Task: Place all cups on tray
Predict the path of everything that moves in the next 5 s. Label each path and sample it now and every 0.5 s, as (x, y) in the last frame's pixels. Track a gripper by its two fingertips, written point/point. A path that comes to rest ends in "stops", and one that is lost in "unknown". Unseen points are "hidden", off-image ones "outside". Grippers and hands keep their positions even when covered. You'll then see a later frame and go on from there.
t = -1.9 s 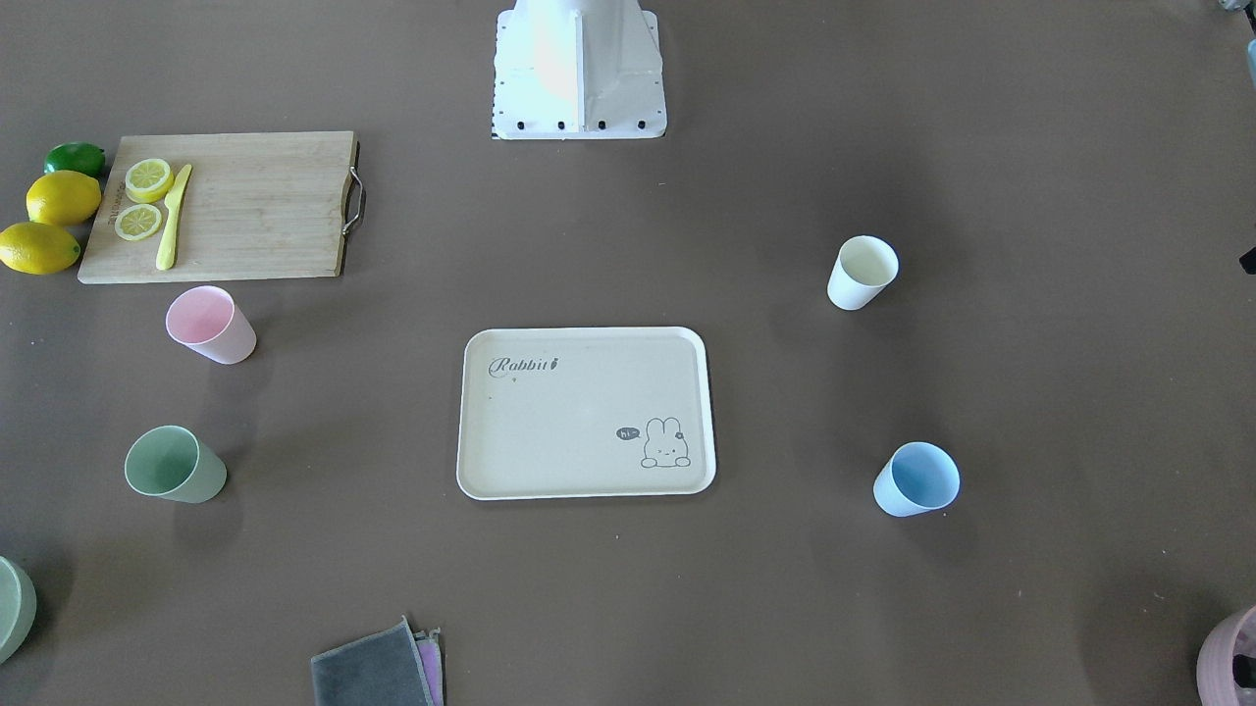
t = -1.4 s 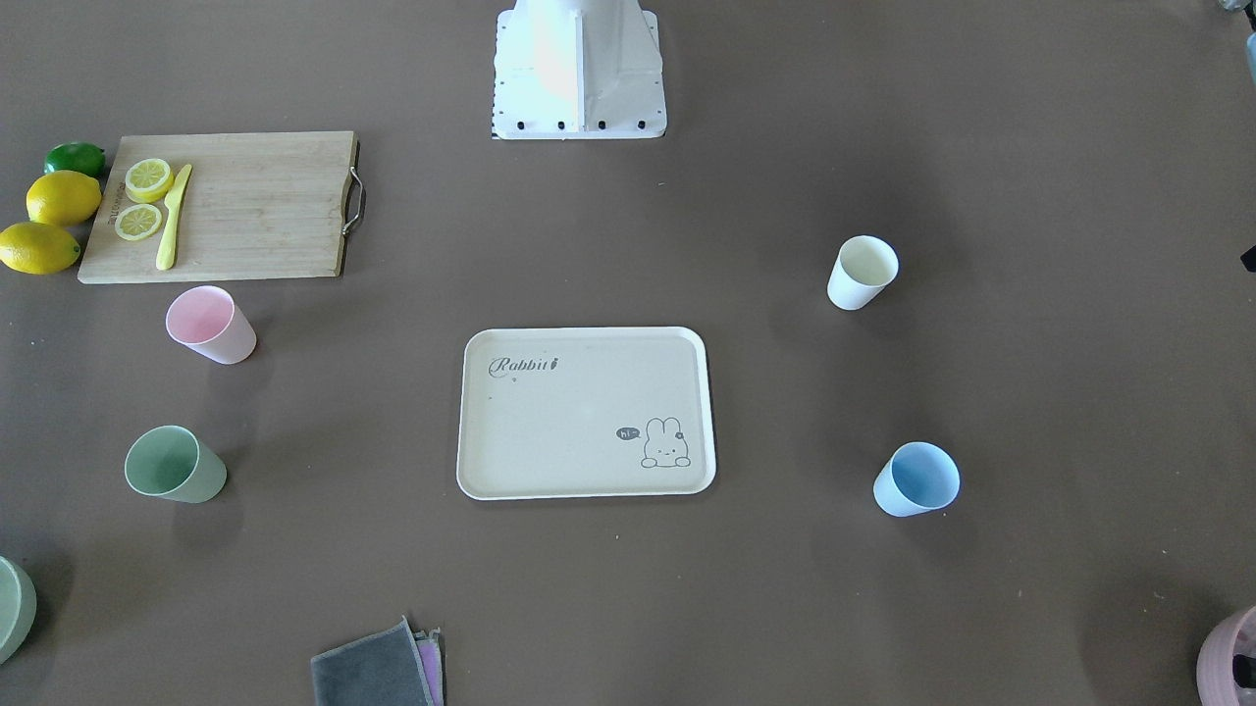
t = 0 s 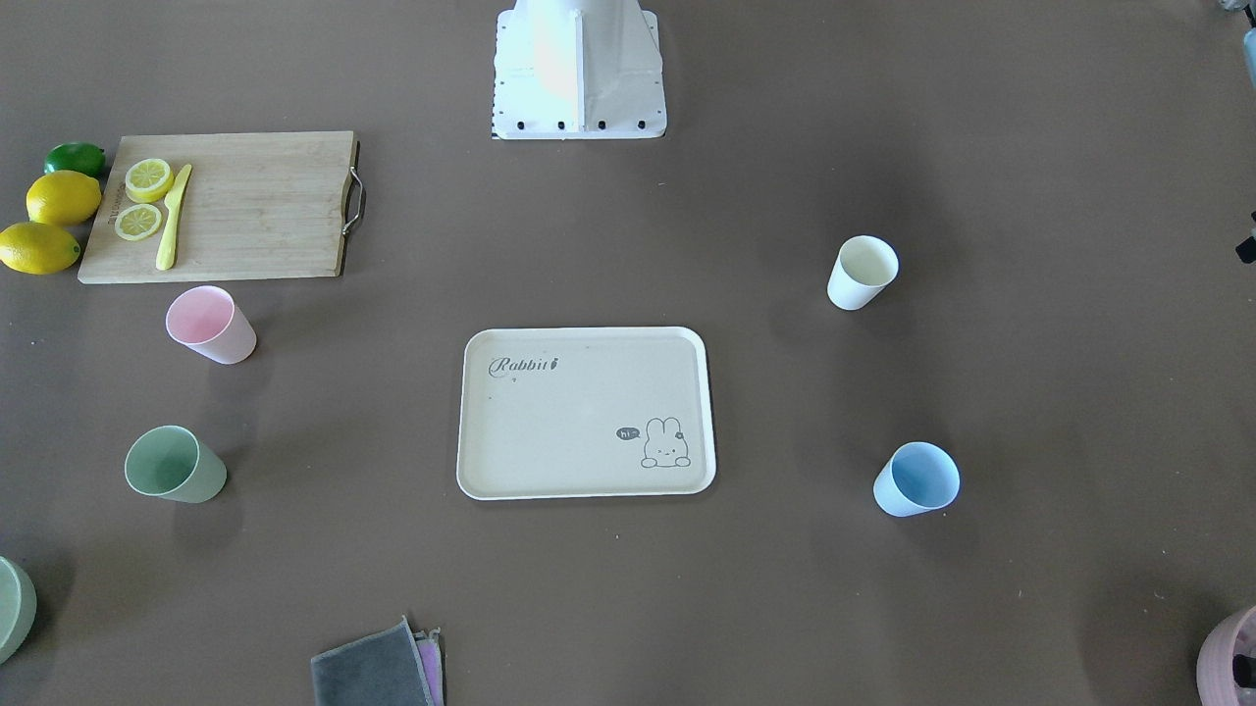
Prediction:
pink cup: (210, 326) (210, 326) (210, 326) (210, 326) (210, 326) (231, 327) (301, 331) (365, 336) (423, 344) (480, 352) (518, 357)
cream cup: (861, 273) (861, 273) (861, 273) (861, 273) (861, 273) (861, 273) (861, 273) (859, 273) (852, 273) (845, 273) (803, 283)
robot's left gripper: outside/(1241, 261) outside/(1241, 264) outside/(1237, 265) outside/(1236, 265) outside/(1236, 265) outside/(1233, 264) (1200, 274)/(1132, 263) (1039, 252)/(975, 245) (935, 268)/(875, 263) (889, 275)/(863, 273) (835, 276)/(833, 276)
robot's right gripper: outside outside (40, 321)/outside (168, 305)/(100, 328) (189, 316)/(128, 336) (190, 322)/(155, 333) (213, 335)/(211, 336) (370, 341)/(368, 342) (468, 347)/(466, 347) (499, 353)/(482, 357) (494, 351)/(430, 365)

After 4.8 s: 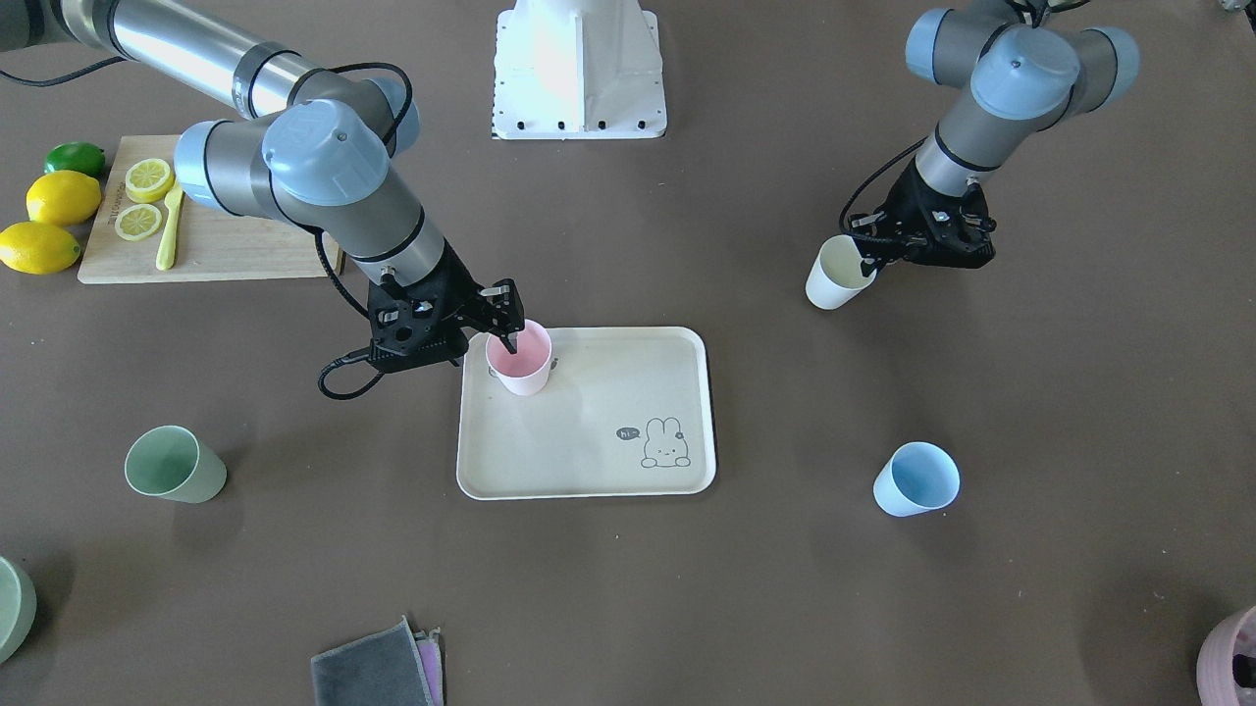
cream cup: (840, 273) (733, 303) (666, 357) (651, 373) stops
green cup: (175, 465) (175, 465) (175, 465) (175, 465) (173, 465) (171, 465) (255, 456) (367, 444) (454, 435) (479, 431) (494, 429)
blue cup: (917, 479) (917, 479) (917, 479) (917, 479) (917, 479) (917, 479) (917, 479) (917, 479) (914, 478) (904, 477) (858, 473)
robot's left gripper: (863, 274)/(861, 274) (756, 299)/(754, 299) (684, 359)/(682, 359) (678, 375)/(646, 377) (701, 377)/(628, 382) (793, 406)/(718, 407) (950, 437)/(872, 430) (984, 452)/(908, 450) (1010, 474)/(935, 475) (977, 484)/(923, 485) (902, 486)/(899, 486)
robot's right gripper: (507, 352)/(464, 362) (411, 355)/(332, 371) (254, 400)/(168, 417) (183, 441)/(97, 452) (156, 459)/(73, 468) (146, 468)/(99, 472) (156, 466)/(153, 467) (290, 465)/(287, 465) (440, 432)/(438, 432) (472, 430)/(458, 431) (432, 438)/(361, 445)

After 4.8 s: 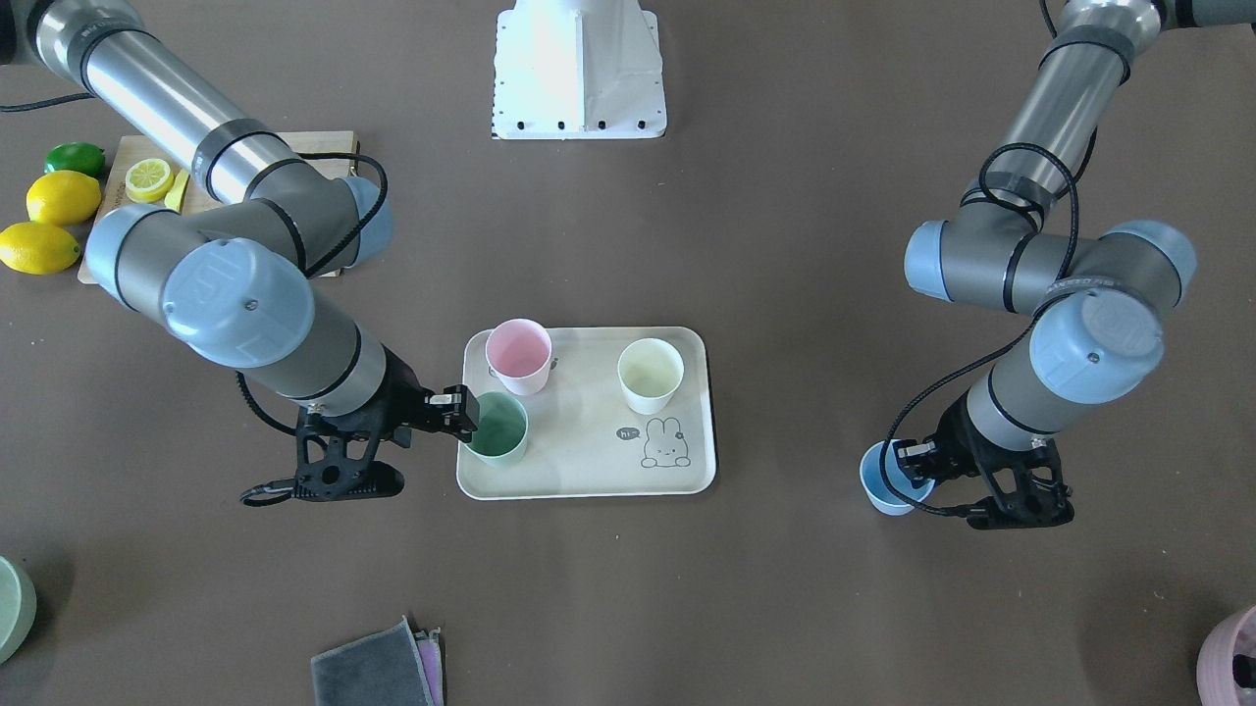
blue cup: (897, 477) (784, 467) (671, 457) (652, 448) stops
robot's left gripper: (925, 482)/(909, 483) (826, 487)/(824, 487) (688, 458)/(685, 458) (711, 470)/(675, 470) (959, 464)/(880, 453) (1254, 416)/(1164, 395) outside outside outside/(1254, 287) outside outside
robot's right gripper: (463, 437)/(412, 441) (351, 443)/(273, 453) (276, 450)/(198, 460) (266, 447)/(187, 458) (204, 455)/(123, 464) (36, 440)/outside outside outside outside stops

